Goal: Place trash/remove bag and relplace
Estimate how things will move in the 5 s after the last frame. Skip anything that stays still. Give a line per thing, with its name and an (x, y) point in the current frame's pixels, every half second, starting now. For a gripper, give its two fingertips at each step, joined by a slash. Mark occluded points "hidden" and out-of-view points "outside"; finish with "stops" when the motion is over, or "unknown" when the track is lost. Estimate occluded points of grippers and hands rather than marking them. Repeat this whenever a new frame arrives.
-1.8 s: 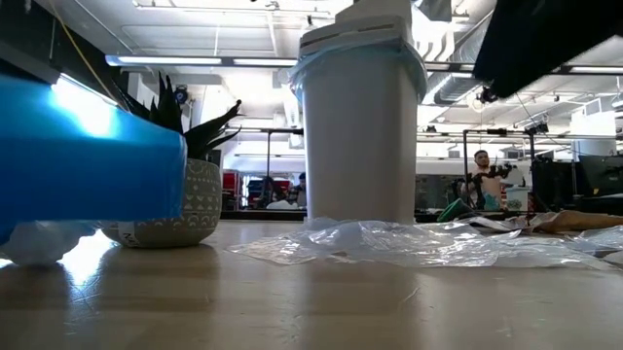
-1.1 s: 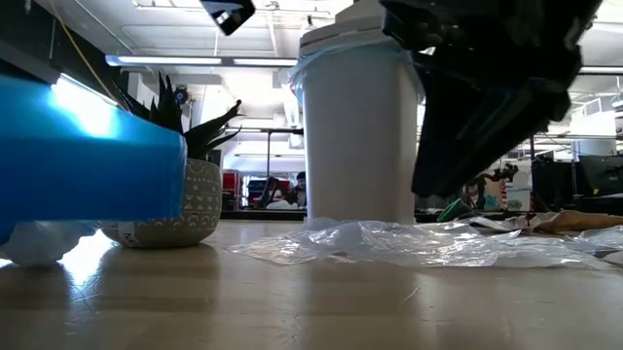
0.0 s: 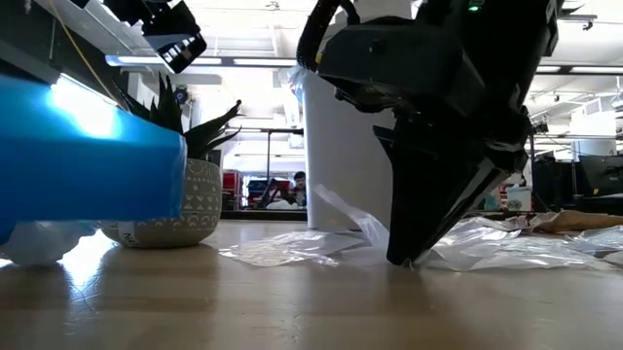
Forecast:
clear plastic sheet: (375, 237) (379, 230) (382, 224) (386, 233) (389, 254) (389, 254) (377, 253) (356, 243) (341, 189) (329, 88) (346, 25)
large clear plastic bag: (472, 245) (467, 246) (461, 247) (456, 250) (453, 254) (453, 254) (451, 253) (447, 254) (445, 255) stops
robot's right gripper: (408, 274)/(408, 274) (361, 111)/(361, 111) (400, 154)/(400, 154) (377, 215)/(387, 217) (336, 199)/(346, 202) (249, 182)/(271, 189) (246, 273)/(267, 270) (272, 284)/(272, 284) (256, 132)/(256, 132) (273, 11)/(273, 11) outside

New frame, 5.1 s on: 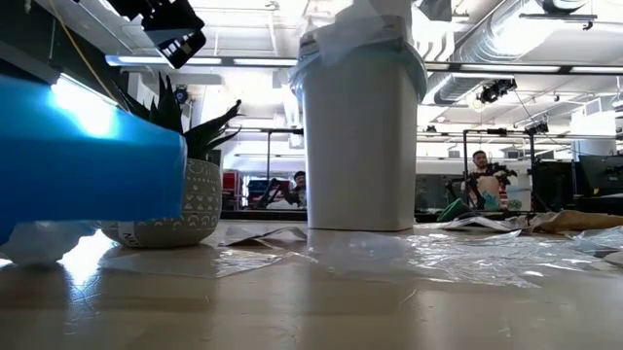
clear plastic sheet: (350, 15) (372, 6) (372, 10) hidden hidden hidden hidden hidden hidden hidden hidden
large clear plastic bag: (443, 257) (443, 257) (443, 257) (443, 257) (443, 257) (443, 257) (443, 257) (443, 256) (443, 252) (441, 238) (449, 196)
robot's left gripper: (202, 25)/outside (214, 16)/outside (227, 39)/(210, 8) (238, 31)/outside (242, 22)/outside (278, 46)/(262, 11) (339, 136)/(320, 112) (379, 215)/(366, 216) (373, 263)/(362, 270) (367, 260)/(366, 261) (399, 160)/(399, 160)
robot's right gripper: outside outside outside (367, 25)/(370, 26) (357, 2)/(372, 9) outside outside outside outside outside outside

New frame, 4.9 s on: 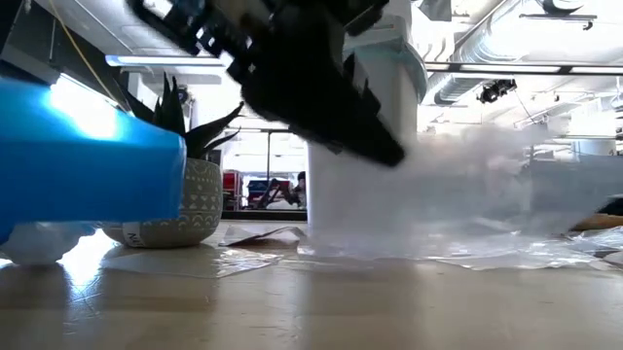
large clear plastic bag: (453, 193) (436, 208) (431, 163) (424, 147) (415, 131) (400, 124) (379, 120) (363, 117) (360, 119) (357, 118) (367, 180)
robot's left gripper: (398, 167)/(398, 167) (373, 184)/(372, 184) (381, 104)/(381, 104) (380, 102)/(380, 102) (383, 77)/(383, 77) (386, 49)/(386, 49) (360, 51)/(360, 51) (360, 49)/(360, 49) (361, 44)/(361, 44) (360, 50)/(360, 50) (370, 46)/(365, 32)
robot's right gripper: outside outside outside/(572, 51) (552, 96)/(549, 117) (524, 174)/(524, 174) (588, 181)/(588, 181) (523, 138)/(526, 141) (439, 100)/(464, 115) (416, 157)/(417, 157) (549, 139)/(549, 139) (531, 109)/(536, 114)

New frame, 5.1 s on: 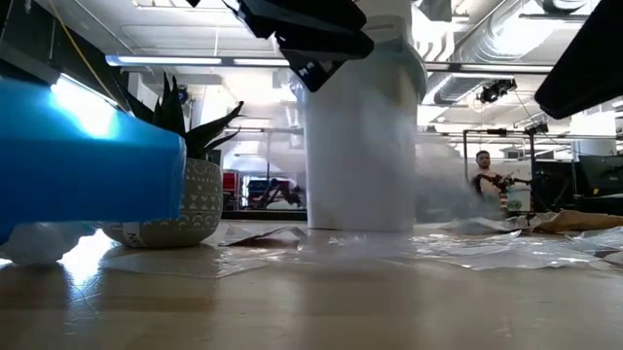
large clear plastic bag: (370, 196) (385, 277) (391, 279) (399, 276) (401, 249) (404, 183) (380, 245) (369, 256) (359, 255) (359, 181) (365, 58)
robot's left gripper: (368, 51)/(362, 32) (343, 56)/(343, 56) (243, 143)/(230, 132) (222, 174)/(195, 159) (240, 163)/(216, 147) (251, 156)/(229, 138) (233, 153)/(206, 134) (220, 165)/(193, 148) (211, 173)/(183, 157) stops
robot's right gripper: (537, 113)/(542, 118) (523, 136)/(527, 144) (363, 214)/(376, 218) (367, 308)/(374, 299) outside (364, 67)/(364, 67) outside/(368, 1) (325, 208)/(345, 205) (332, 347)/(336, 339) (363, 237)/(363, 237) outside

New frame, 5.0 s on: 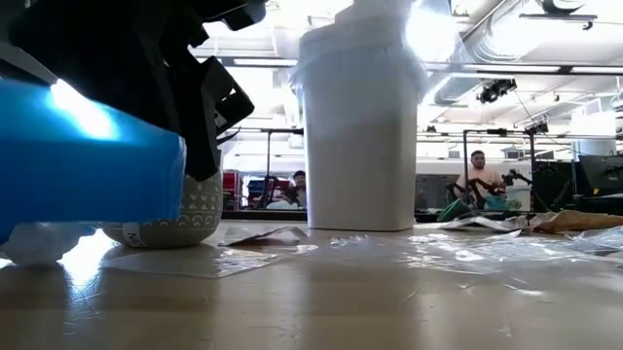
large clear plastic bag: (365, 58) hidden (380, 6) (379, 10) (378, 15) hidden hidden hidden hidden hidden hidden
small clear plastic bag: (193, 261) (193, 261) (193, 261) (193, 261) (193, 261) (193, 261) (193, 261) (191, 261) (190, 262) (204, 258) (219, 254)
succulent in patterned pot: (164, 180) (164, 180) (164, 180) (164, 180) (164, 180) (164, 180) (164, 180) (142, 179) (115, 179) stops
blue taped object: (86, 160) (86, 160) (86, 160) (86, 160) (86, 160) (86, 160) (86, 160) (84, 163) (83, 167) (83, 171) (84, 174)
robot's left gripper: (211, 174)/(184, 159) (212, 172)/(186, 157) (201, 172)/(173, 155) (200, 172)/(172, 155) (199, 172)/(172, 154) (215, 157)/(189, 136) (254, 179)/(238, 172) (257, 243)/(237, 243) (263, 202)/(236, 200) (238, 228)/(203, 232) (234, 282)/(206, 293)
robot's right gripper: outside outside outside (372, 24)/(372, 24) (370, 25)/(382, 28) (366, 14)/(381, 17) outside outside outside outside outside

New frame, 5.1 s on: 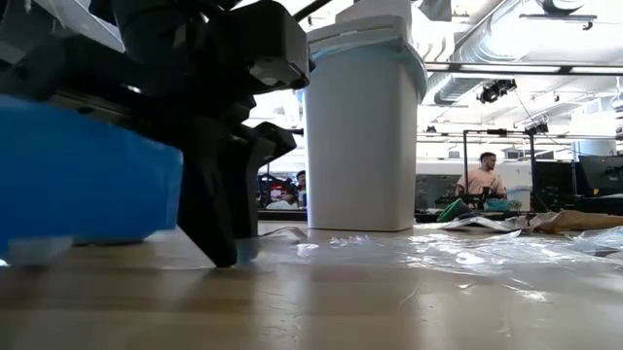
small clear plastic bag: (222, 253) (239, 156) hidden hidden (368, 12) hidden hidden hidden hidden hidden hidden
robot's left gripper: (228, 285)/(211, 291) (243, 185)/(243, 185) outside outside (356, 26)/(359, 21) outside outside outside (115, 10)/outside (107, 37)/(96, 20) (106, 35)/(95, 17)
robot's right gripper: outside outside outside outside outside outside (294, 49)/(321, 57) (255, 185)/(273, 178) (267, 203)/(287, 202) (274, 210)/(295, 210) (253, 257)/(273, 256)

